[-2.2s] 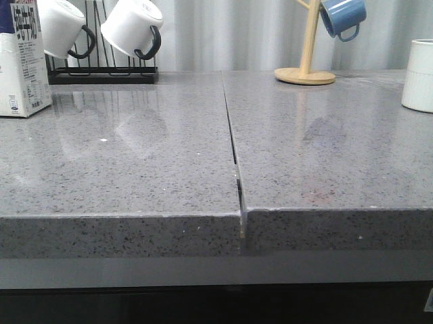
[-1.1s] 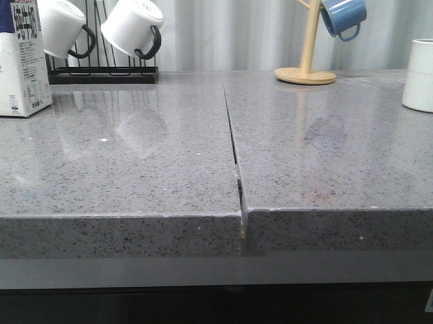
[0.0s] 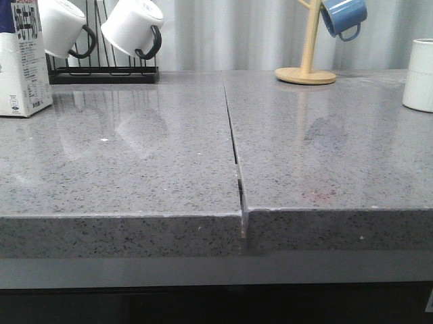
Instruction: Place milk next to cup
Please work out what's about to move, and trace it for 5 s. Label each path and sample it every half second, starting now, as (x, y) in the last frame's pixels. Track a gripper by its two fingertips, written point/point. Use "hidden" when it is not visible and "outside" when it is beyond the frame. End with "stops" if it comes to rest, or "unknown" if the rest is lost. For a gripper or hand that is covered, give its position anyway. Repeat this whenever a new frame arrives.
white HOME mug: (430, 76) (430, 76) (430, 76) (431, 75) (432, 74) (412, 62) (323, 31) (258, 55) (238, 82) (237, 87) (237, 87)
robot's right gripper: outside outside outside outside outside outside (361, 37)/(364, 37) (282, 70)/(285, 70) (272, 95)/(275, 94) (266, 97)/(282, 96) (292, 82)/(301, 81)

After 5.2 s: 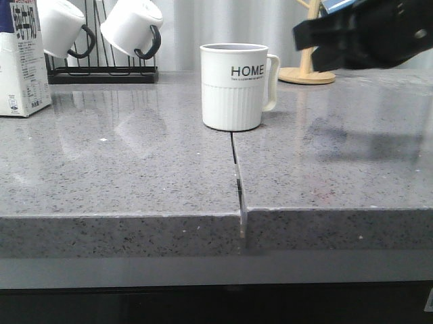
blue and white milk carton: (14, 53) (14, 53) (14, 53) (14, 53) (14, 53) (14, 53) (14, 53) (14, 53) (13, 52) (11, 51) (31, 43)
robot's left gripper: outside outside outside outside outside outside outside outside outside/(7, 18) outside/(17, 17) outside/(10, 8)
robot's right gripper: (317, 58)/(317, 58) outside outside stops

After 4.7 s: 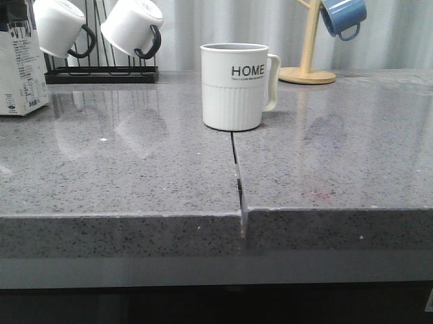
blue and white milk carton: (9, 51) (46, 38) (82, 26) (126, 35) (146, 50) (151, 56) stops
robot's left gripper: outside/(13, 17) outside outside outside (135, 9)/(170, 3) (126, 9)/(180, 1) outside outside outside outside outside

